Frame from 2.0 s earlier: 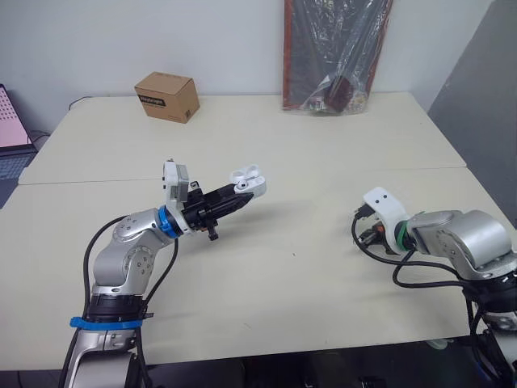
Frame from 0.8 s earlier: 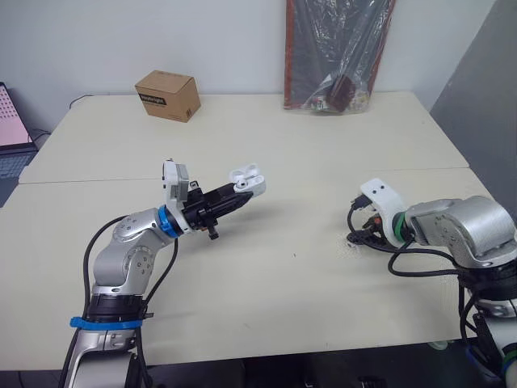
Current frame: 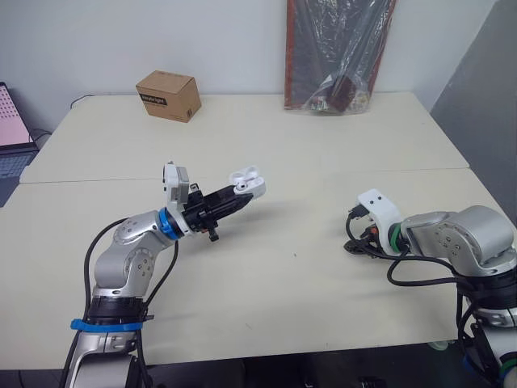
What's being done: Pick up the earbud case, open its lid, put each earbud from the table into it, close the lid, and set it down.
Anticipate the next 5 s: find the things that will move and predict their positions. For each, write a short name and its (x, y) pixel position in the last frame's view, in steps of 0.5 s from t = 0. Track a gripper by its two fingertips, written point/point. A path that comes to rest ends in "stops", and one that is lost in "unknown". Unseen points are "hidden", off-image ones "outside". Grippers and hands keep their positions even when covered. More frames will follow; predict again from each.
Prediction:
right gripper: (351, 252)/(345, 245) (360, 244)/(357, 240) (365, 255)/(363, 250) (369, 266)/(365, 259) (373, 268)/(368, 259) (371, 268)/(367, 259) (369, 268)/(366, 259) (368, 266)/(365, 259) (353, 257)/(352, 252) (318, 239)/(318, 233) (283, 221)/(284, 214)

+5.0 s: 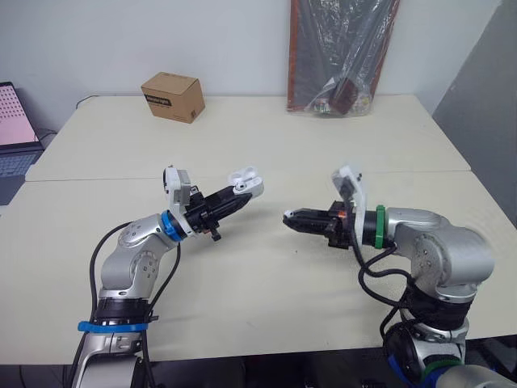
white earbud case: (247, 183) (250, 183) (252, 182) (251, 182) (252, 182) (251, 182) (251, 181) (254, 189) (258, 199) (259, 201) (261, 203)
white earbud: (288, 214) (274, 186) (264, 169) (258, 168) (257, 172) (256, 175) (255, 177) (259, 186) (265, 196) hidden hidden
white earbud: (240, 186) (243, 185) (245, 184) (245, 183) (246, 184) (244, 184) (243, 184) (247, 191) (251, 200) hidden hidden
left gripper: (252, 195)/(245, 185) (255, 194)/(247, 185) (257, 193)/(249, 184) (256, 192)/(248, 183) (257, 193)/(249, 184) (256, 193)/(248, 184) (255, 192)/(247, 184) (257, 200)/(250, 190) (261, 210)/(255, 199) stops
right gripper: (283, 221)/(284, 214) (269, 191)/(273, 185) (259, 174)/(264, 167) (253, 173)/(259, 166) (251, 178)/(258, 169) (250, 180)/(260, 169) (249, 183)/(261, 168) (247, 180)/(255, 169) (244, 175)/(247, 170) (247, 177)/(248, 174) (250, 182)/(252, 178)

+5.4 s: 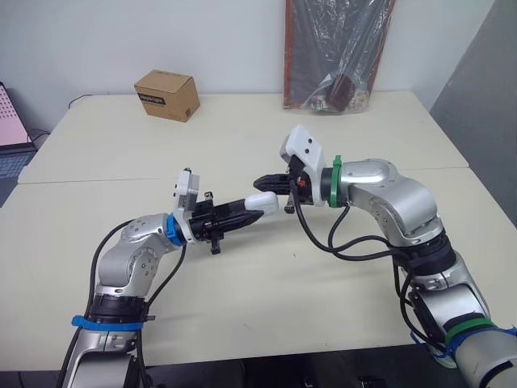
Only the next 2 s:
white earbud case: (262, 204) (259, 208) (257, 212) (255, 215) (253, 214)
left gripper: (263, 213)/(258, 201) (264, 217)/(258, 206) (265, 221)/(258, 211) (259, 227)/(248, 216) (223, 236)/(203, 222)
right gripper: (253, 185)/(254, 182) (268, 195)/(269, 192) (282, 205)/(284, 202) (294, 217)/(296, 214) (296, 233)/(298, 230)

